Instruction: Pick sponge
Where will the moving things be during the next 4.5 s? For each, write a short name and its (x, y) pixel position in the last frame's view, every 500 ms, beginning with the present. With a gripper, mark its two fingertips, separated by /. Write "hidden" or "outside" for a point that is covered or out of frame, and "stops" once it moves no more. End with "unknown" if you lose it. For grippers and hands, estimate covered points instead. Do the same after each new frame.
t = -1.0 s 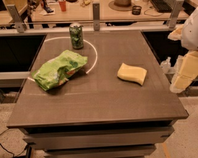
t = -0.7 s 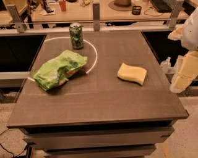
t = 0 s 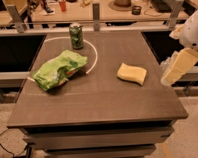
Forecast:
yellow sponge: (132, 74) (132, 74) (132, 74) (132, 74) (132, 74) (132, 74) (132, 74) (130, 75) (130, 75) (131, 69)
robot gripper: (164, 83)/(170, 35) (149, 80)/(161, 38) (138, 81)/(152, 44) (131, 83)/(144, 49) (127, 86)/(140, 54) (125, 89)/(137, 56) (123, 88)/(132, 60) (123, 83)/(127, 66) (123, 80)/(126, 66) (124, 73)/(128, 59)

